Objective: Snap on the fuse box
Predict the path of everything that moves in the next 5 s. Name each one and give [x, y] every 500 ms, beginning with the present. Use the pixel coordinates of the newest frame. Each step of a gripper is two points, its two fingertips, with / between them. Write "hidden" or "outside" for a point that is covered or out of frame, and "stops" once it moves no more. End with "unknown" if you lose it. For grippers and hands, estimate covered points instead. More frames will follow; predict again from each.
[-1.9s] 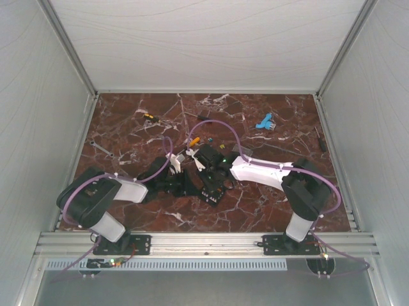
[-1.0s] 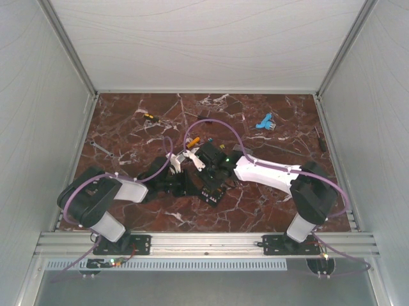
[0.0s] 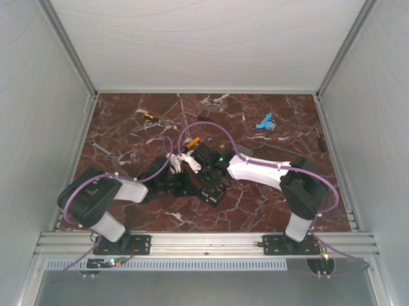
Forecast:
left gripper: [201, 191]/[199, 194] [201, 191]/[199, 194] [201, 191]/[199, 194] [200, 189]/[199, 191] [205, 188]/[203, 191] [206, 188]/[205, 191] [207, 188]/[206, 191] [208, 185]/[207, 188] stops

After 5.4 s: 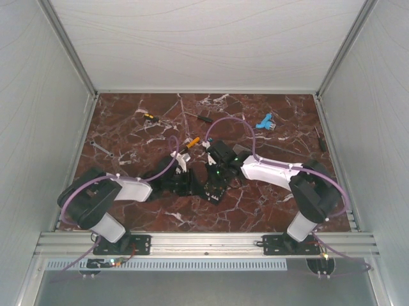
left gripper: [207, 189]/[205, 194] [208, 191]/[207, 195] [210, 186]/[208, 189] [211, 193]/[210, 197] [213, 190]/[211, 193] [214, 188]/[213, 191] [216, 187]/[215, 190] [217, 187]/[215, 190] [215, 187]/[214, 190] [205, 186]/[204, 189] [196, 184]/[195, 187]
right gripper: [212, 185]/[215, 185] [217, 184]/[220, 184] [221, 187]/[224, 187] [220, 186]/[223, 187] [219, 187]/[222, 188] [219, 187]/[222, 188] [219, 187]/[222, 188] [219, 186]/[222, 187] [218, 188]/[222, 189] [224, 194]/[228, 194] [224, 195]/[228, 195]

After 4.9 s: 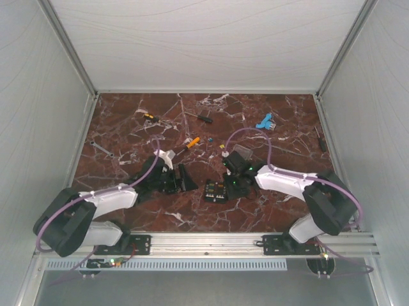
black fuse box: [216, 191] [207, 191] [201, 190] stops
small yellow fuse: [222, 147] [222, 147] [222, 147] [222, 147] [222, 147] [222, 147] [224, 152] hidden [210, 168] stops
left gripper: [198, 186]/[197, 189] [192, 182]/[190, 185] [186, 180]/[185, 183] [184, 179]/[182, 182] [184, 180]/[183, 182] [184, 180]/[183, 182] [185, 180]/[184, 182] [193, 179]/[191, 183] [202, 178]/[200, 181] [207, 173]/[206, 177] [210, 170]/[208, 173]
right gripper: [229, 198]/[233, 198] [221, 179]/[226, 179] [217, 157]/[222, 156] [217, 148]/[222, 146] [219, 148]/[224, 146] [219, 147]/[224, 145] [222, 152]/[225, 150] [218, 157]/[221, 158] [212, 163]/[214, 166] [207, 166]/[210, 169] [206, 167]/[209, 170]

